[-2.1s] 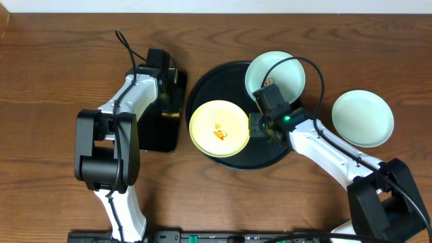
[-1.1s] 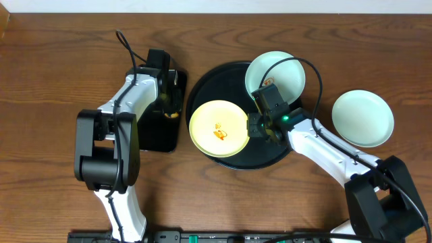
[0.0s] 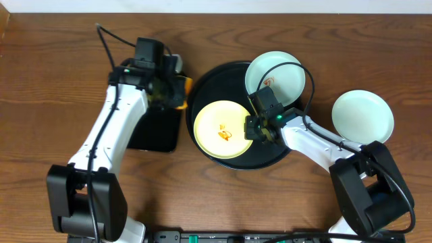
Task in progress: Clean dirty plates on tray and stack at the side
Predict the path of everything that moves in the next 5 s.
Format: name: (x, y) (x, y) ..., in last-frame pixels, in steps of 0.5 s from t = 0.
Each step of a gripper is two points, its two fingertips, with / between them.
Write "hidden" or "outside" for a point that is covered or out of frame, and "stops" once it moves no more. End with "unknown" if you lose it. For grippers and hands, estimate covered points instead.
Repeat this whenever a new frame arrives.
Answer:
yellow plate: (223, 130) (223, 130) (223, 130) (223, 130) (223, 130) (224, 129) (233, 125) (249, 111) (265, 97) (290, 88) (339, 95)
orange and green sponge: (182, 93) (213, 112) (232, 135) (227, 130) (214, 119) (199, 91) (158, 83) (159, 88) (160, 93) (161, 97) (161, 98)
robot's left gripper: (179, 97)/(181, 97) (227, 122)/(228, 123) (233, 142)/(235, 142) (224, 135)/(225, 136) (211, 124)/(213, 124) (191, 93)/(193, 93) (154, 87)/(158, 87) (156, 96)/(162, 95) (158, 100)/(163, 99) stops
robot's right gripper: (252, 129)/(252, 129) (252, 129)/(252, 129) (252, 129)/(252, 129) (253, 129)/(253, 129) (253, 129)/(253, 129) (254, 129)/(254, 129) (262, 113)/(262, 113) (281, 87)/(281, 87) (288, 78)/(288, 78) (324, 84)/(324, 84) (377, 103)/(377, 103)

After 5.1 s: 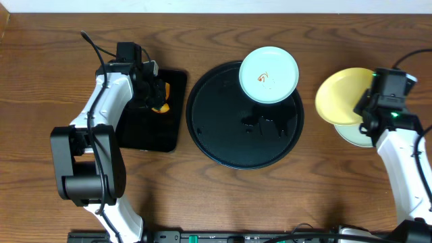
yellow plate: (346, 96) (365, 108) (363, 119) stops
pale green plate: (269, 75) (269, 75) (269, 75) (269, 75) (269, 75) (269, 75) (269, 75) (252, 91) (235, 108) (229, 115) (229, 115)
orange and green sponge: (161, 98) (161, 98) (161, 98) (161, 98) (161, 98) (161, 98) (161, 98) (161, 97) (161, 97) (183, 92) (220, 102)
round black tray: (245, 115) (245, 115) (245, 115) (245, 115) (245, 115) (245, 115) (245, 115) (239, 123) (234, 131) (232, 138) (232, 138)
robot's left gripper: (158, 102)/(163, 101) (158, 102)/(163, 101) (158, 102)/(163, 101) (158, 102)/(163, 101) (158, 102)/(163, 101) (158, 102)/(163, 101) (158, 102)/(163, 101) (158, 102)/(163, 101) (159, 99)/(160, 99) (180, 95)/(182, 95) (222, 108)/(224, 108)
robot's right gripper: (382, 105)/(382, 105) (404, 116)/(409, 121) (376, 103)/(400, 122) (332, 96)/(357, 108) (289, 84)/(314, 88) (273, 93)/(292, 99) (274, 96)/(288, 102) (277, 104)/(277, 104) (263, 115)/(263, 115) (258, 117)/(258, 117) (258, 117)/(258, 117)

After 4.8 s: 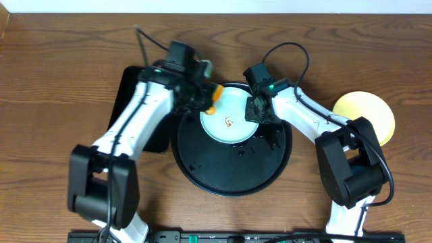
pale green plate: (229, 115) (229, 115) (229, 115) (229, 115) (229, 115) (229, 115) (233, 112) (242, 104) (250, 92) (256, 84) (260, 79)
orange and green sponge: (212, 99) (232, 107) (238, 116) (240, 120) (226, 111) (218, 102) (177, 82) (149, 91) (149, 104) (149, 109) (149, 109)
robot's left gripper: (211, 103)/(212, 103) (232, 111)/(233, 111) (241, 119)/(242, 118) (242, 124)/(243, 123) (221, 115)/(223, 114) (215, 102)/(217, 102) (161, 86)/(162, 86) (145, 99)/(146, 99) (146, 109)/(147, 109) stops
robot's right gripper: (258, 117)/(258, 117) (258, 117)/(258, 117) (258, 117)/(258, 117) (258, 117)/(258, 117) (258, 117)/(258, 117) (258, 117)/(258, 117) (260, 115)/(260, 115) (270, 97)/(270, 97) (273, 87)/(273, 87) (275, 84)/(275, 84) (278, 78)/(278, 78)

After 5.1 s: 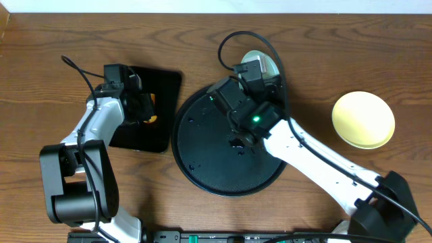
pale green plate: (261, 78) hidden (333, 99) (332, 111) (331, 125) (326, 132) (324, 133) (324, 133) (324, 133) (324, 128) (324, 112)
robot's left gripper: (147, 113)/(148, 112) (147, 116)/(149, 115) (153, 116)/(154, 116) (144, 117)/(153, 117) (129, 98)/(153, 97) (133, 112)/(157, 108) (135, 116)/(159, 111) stops
robot's right gripper: (279, 77)/(279, 77) (319, 73)/(319, 73) (366, 96)/(366, 96) (377, 107)/(377, 107) (375, 109)/(379, 111) (351, 108)/(353, 109) (354, 107)/(366, 112) (360, 123)/(370, 126) (354, 113)/(375, 122) (348, 117)/(370, 124) (353, 125)/(353, 125)

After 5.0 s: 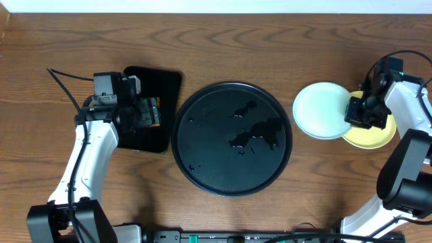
pale green plate: (324, 111) (352, 112) (360, 116) (366, 119) stops
robot's left gripper: (135, 116)/(159, 111) (135, 116)/(159, 111) (135, 116)/(159, 111) (135, 119)/(160, 115) (127, 125)/(156, 123) (131, 115)/(162, 115) (143, 107)/(171, 107) (143, 113)/(171, 113) (135, 91)/(165, 91) (136, 112)/(165, 112) (138, 118)/(166, 118)
robot's right gripper: (354, 125)/(354, 125) (382, 127)/(384, 128) (377, 123)/(392, 134) (348, 113)/(365, 122) (329, 93)/(361, 98) (334, 96)/(372, 102) stops

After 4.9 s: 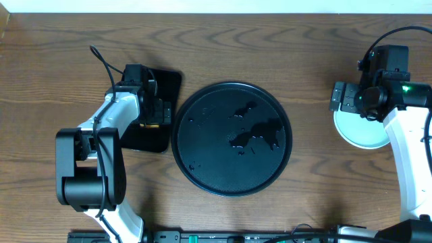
robot's left gripper: (138, 118)/(166, 118) (129, 101)/(160, 101) (118, 112)/(154, 111) (119, 139)/(155, 138) stops
robot's right gripper: (334, 98)/(372, 105) (335, 93)/(372, 100) (337, 102)/(375, 109) (340, 116)/(379, 124) (340, 116)/(379, 124) (340, 116)/(379, 125) (341, 113)/(383, 119) (334, 128)/(374, 131) (321, 138)/(359, 138) stops

